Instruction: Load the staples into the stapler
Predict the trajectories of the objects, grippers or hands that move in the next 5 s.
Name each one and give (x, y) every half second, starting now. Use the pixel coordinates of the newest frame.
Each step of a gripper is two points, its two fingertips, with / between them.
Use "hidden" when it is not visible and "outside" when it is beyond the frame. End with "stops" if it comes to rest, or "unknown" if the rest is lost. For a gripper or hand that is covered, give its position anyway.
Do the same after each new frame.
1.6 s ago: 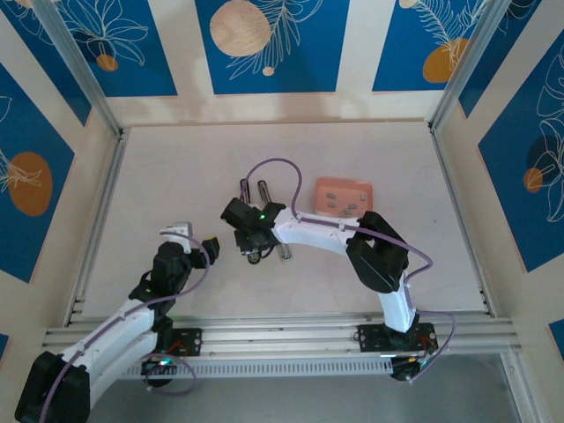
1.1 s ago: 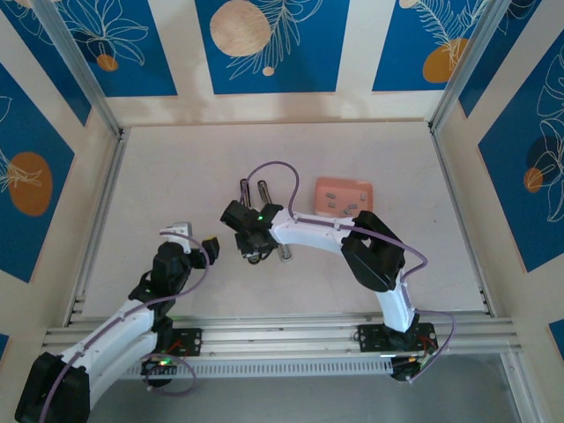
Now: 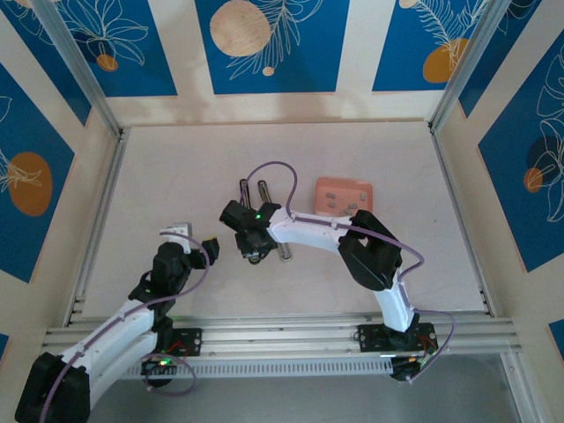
robot's right gripper: (252, 248)/(257, 247) (253, 248)/(257, 247) (254, 249)/(259, 247) (254, 249)/(259, 247) (259, 248)/(262, 246) (260, 246)/(264, 244) (260, 245)/(264, 244) (258, 246)/(265, 243) (257, 243)/(265, 240) (262, 237)/(270, 234) (262, 243)/(269, 241)

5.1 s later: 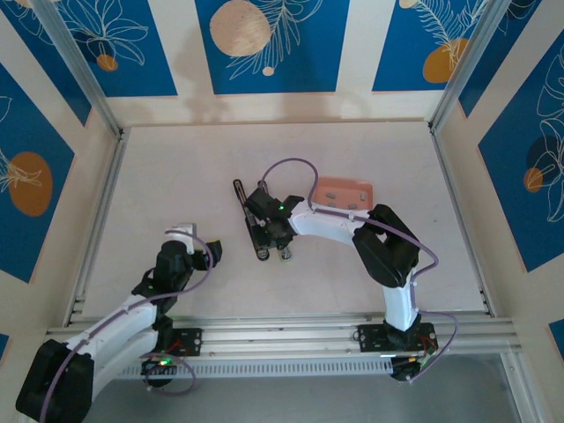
black stapler: (251, 222) (251, 222) (251, 222) (250, 222) (248, 221) (248, 221) (248, 221) (249, 221) (256, 233) (269, 250) (285, 260)
robot's left gripper: (189, 241)/(215, 240) (192, 235)/(218, 234) (181, 231)/(205, 223) (183, 231)/(206, 221) (183, 231)/(206, 222) (185, 233)/(208, 223) (186, 232)/(209, 222) (189, 231)/(211, 221) (190, 229)/(211, 219) (195, 225)/(213, 217) (215, 213)/(230, 215)
robot's right gripper: (262, 243)/(268, 241) (263, 244)/(270, 242) (239, 210)/(253, 205) (245, 208)/(258, 203) (241, 208)/(254, 203) (232, 205)/(246, 200) (235, 208)/(248, 202) (237, 208)/(245, 204) (242, 223)/(247, 220) (254, 237)/(259, 233) (269, 252)/(272, 246)

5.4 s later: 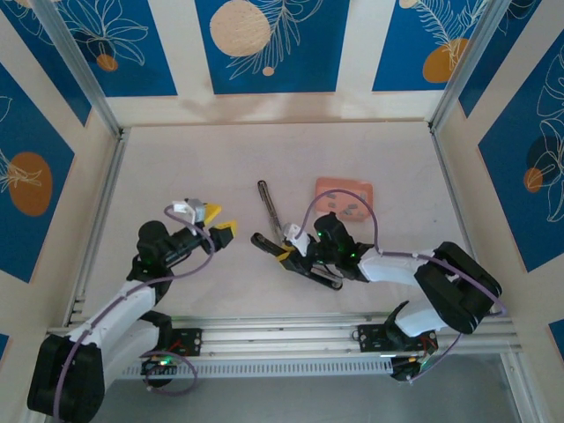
black stapler: (296, 264) (294, 262) (290, 262) (287, 263) (283, 264) (275, 266) (270, 270) stops
robot's left gripper: (221, 208)/(235, 221) (252, 232)/(257, 254) (263, 241)/(265, 259) (268, 245)/(269, 254) (265, 243)/(266, 253) (257, 250)/(258, 260) (253, 255)/(254, 265) (252, 255)/(253, 264) (251, 255)/(253, 265) (250, 256)/(252, 265) (260, 258)/(261, 267)
robot's right gripper: (278, 257)/(280, 251) (277, 256)/(278, 249) (275, 262)/(275, 255) (273, 263)/(273, 255) (277, 245)/(284, 230) (305, 250)/(317, 253) (308, 264)/(317, 270) (301, 270)/(309, 274) (299, 270)/(306, 274) (295, 270)/(302, 274) (292, 273)/(298, 276)

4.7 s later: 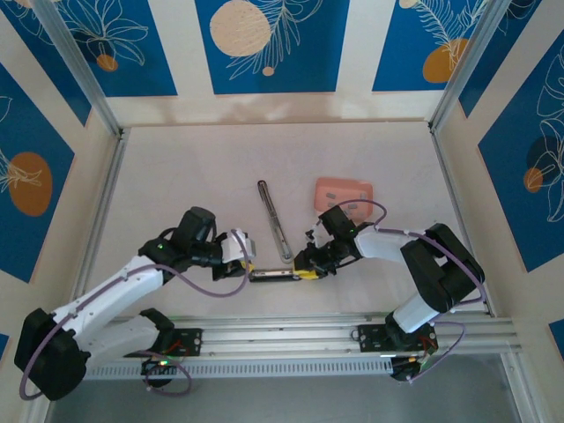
robot's left gripper: (252, 257)/(253, 266) (275, 259)/(276, 268) (290, 263)/(290, 272) (293, 263)/(293, 271) (296, 266)/(296, 274) (297, 264)/(297, 279) (297, 259)/(297, 275) (299, 265)/(299, 271) (300, 266)/(299, 272) (285, 253)/(286, 275) (270, 257)/(272, 279)
robot's right gripper: (294, 272)/(300, 275) (292, 273)/(298, 276) (292, 273)/(297, 275) (304, 269)/(311, 273) (318, 265)/(325, 269) (321, 267)/(328, 272) stops

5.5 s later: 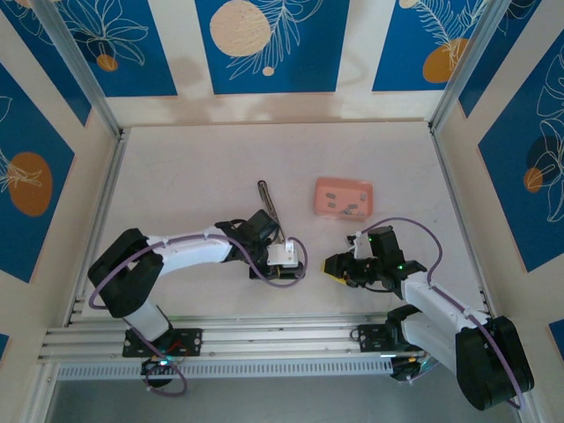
black stapler: (277, 271) (249, 253) (221, 235) (205, 222) stops
light grey stapler: (275, 221) (275, 221) (275, 221) (275, 221) (275, 221) (275, 221) (275, 221) (276, 221) (280, 219) (290, 228) (300, 251)
robot's left gripper: (277, 266)/(278, 274) (267, 253)/(269, 260) (208, 219)/(215, 220) (201, 221)/(207, 221) (200, 224)/(208, 224) (195, 210)/(211, 208) (193, 221)/(209, 218) (199, 223)/(215, 221) (200, 223)/(215, 220) (207, 217)/(223, 218) (231, 214)/(242, 224)
robot's right gripper: (321, 268)/(329, 273) (321, 267)/(329, 271) (318, 258)/(326, 262) (310, 258)/(319, 261) (308, 259)/(317, 262) (300, 245)/(312, 247) (271, 219)/(288, 213) (265, 211)/(280, 202) (263, 201)/(271, 196) (271, 210)/(276, 206) (278, 231)/(282, 227)

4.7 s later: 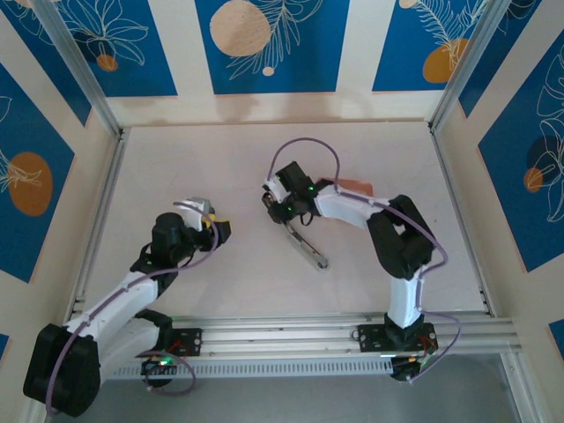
light grey stapler: (295, 234) (303, 259) (297, 263) (290, 265) (282, 267) (265, 263) (258, 267) stops
robot's left gripper: (214, 216)/(229, 220) (239, 216)/(248, 230) (260, 236)/(263, 255) (266, 245)/(267, 259) (262, 250)/(263, 259) (248, 249)/(250, 258) (245, 253)/(246, 262) (244, 253)/(246, 262) (244, 253)/(245, 262) (244, 253)/(245, 262) (263, 252)/(264, 260)
robot's right gripper: (273, 214)/(279, 210) (278, 240)/(282, 234) (270, 255)/(271, 248) (267, 260)/(267, 254) (270, 254)/(273, 239) (290, 247)/(301, 247) (296, 259)/(304, 264) (287, 263)/(293, 267) (285, 265)/(289, 268) stops

